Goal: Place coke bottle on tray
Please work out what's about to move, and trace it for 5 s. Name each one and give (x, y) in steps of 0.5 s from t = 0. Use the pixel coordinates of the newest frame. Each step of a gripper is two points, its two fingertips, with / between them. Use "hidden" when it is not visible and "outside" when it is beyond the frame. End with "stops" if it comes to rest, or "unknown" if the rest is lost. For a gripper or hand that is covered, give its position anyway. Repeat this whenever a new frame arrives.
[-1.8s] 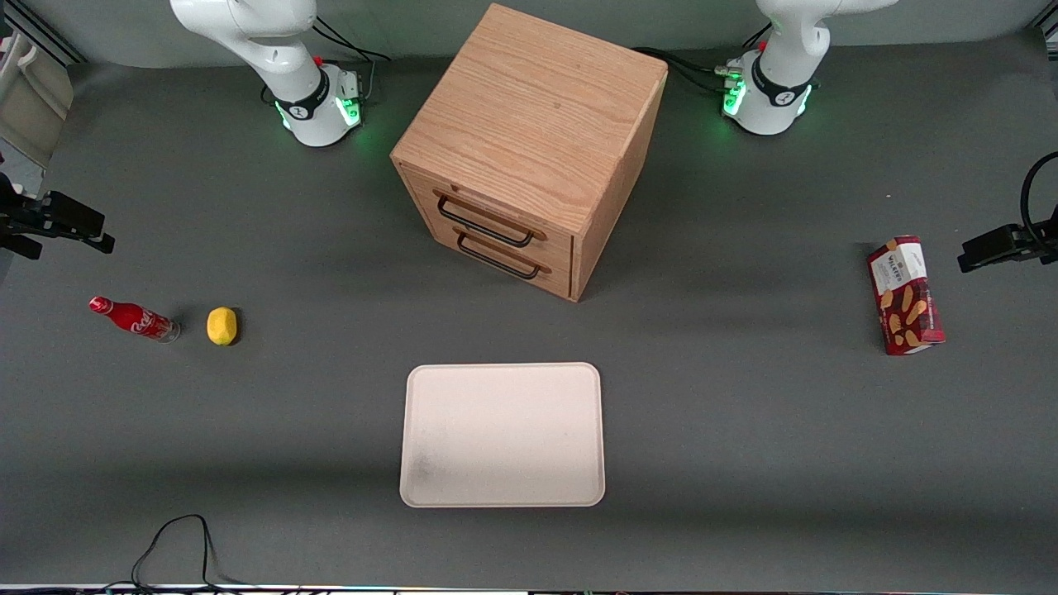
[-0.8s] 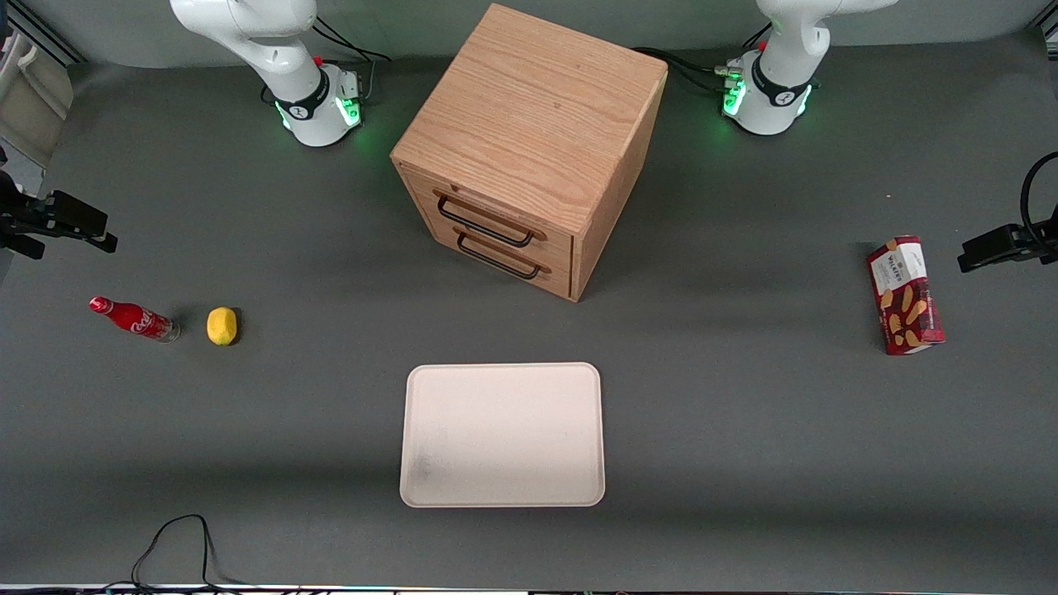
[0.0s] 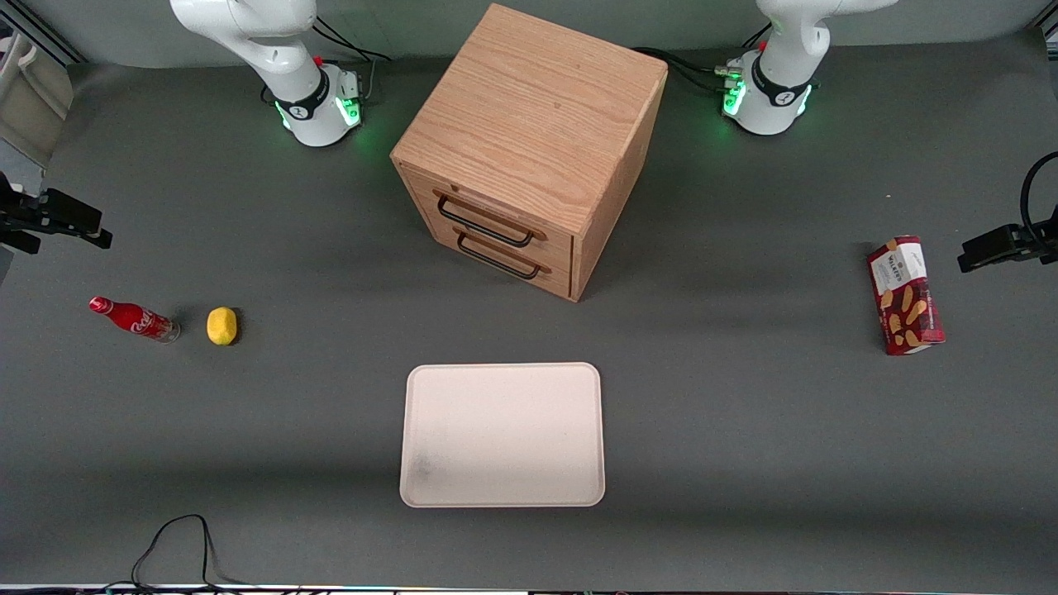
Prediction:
red coke bottle: (137, 319) (137, 319) (137, 319) (137, 319) (137, 319) (137, 319) (137, 319) (137, 319) (137, 319) (137, 319) (102, 309)
gripper: (43, 249)/(109, 244) outside/(41, 236) outside outside outside (7, 287)/(62, 275) (50, 307)/(99, 297) (77, 316)/(123, 307) (90, 319)/(136, 310) (104, 319)/(131, 313) (104, 316)/(119, 313)

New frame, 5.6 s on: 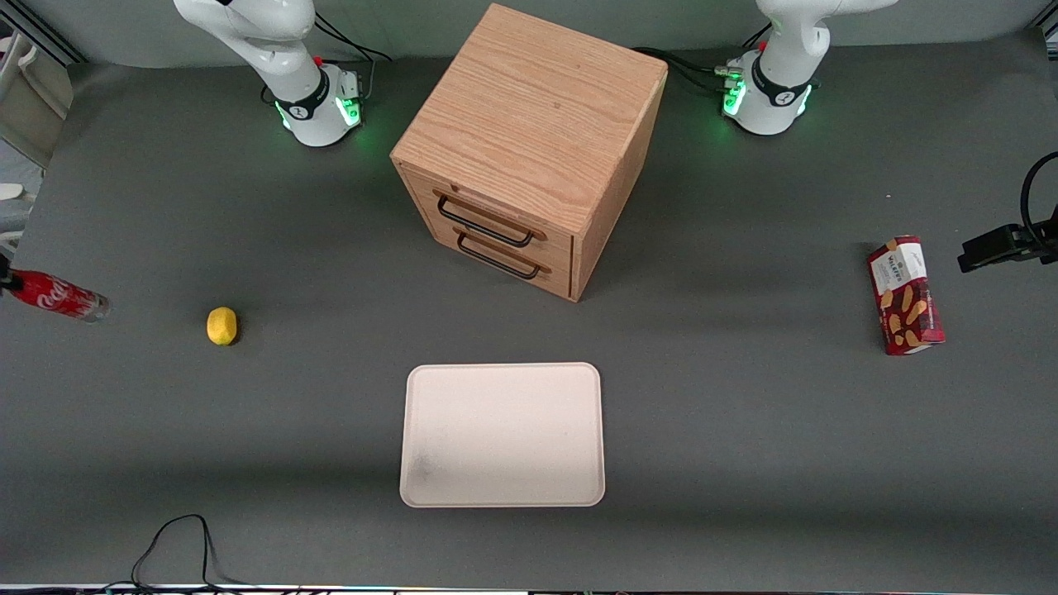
red coke bottle: (56, 296) (39, 271) (130, 295) (287, 330) (358, 372) (382, 428) (406, 454) (421, 450) stops
gripper: (2, 290)/(21, 285) outside (71, 291)/(93, 284) (244, 322)/(266, 316) (361, 338)/(382, 335) (357, 421)/(377, 418) (382, 453)/(399, 450) (399, 444)/(415, 441) (400, 444)/(416, 440) (386, 446)/(426, 439) (362, 423)/(417, 418)

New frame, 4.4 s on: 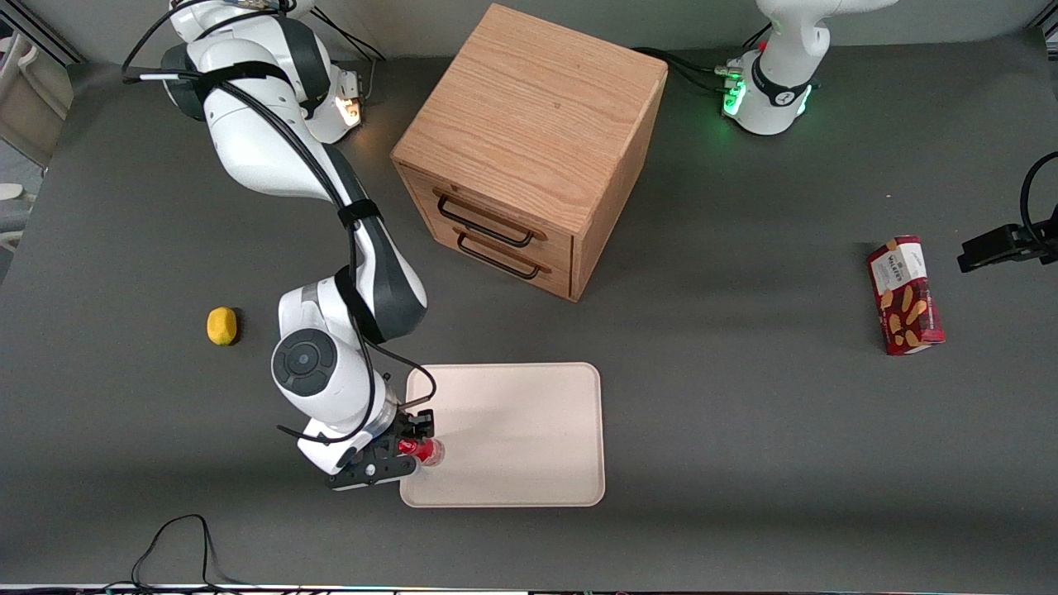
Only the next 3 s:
gripper: (392, 446)/(422, 440) (374, 441)/(426, 433) (298, 337)/(360, 337) (119, 228)/(177, 230) (52, 215)/(108, 216) (58, 249)/(121, 249) (45, 253)/(109, 253)

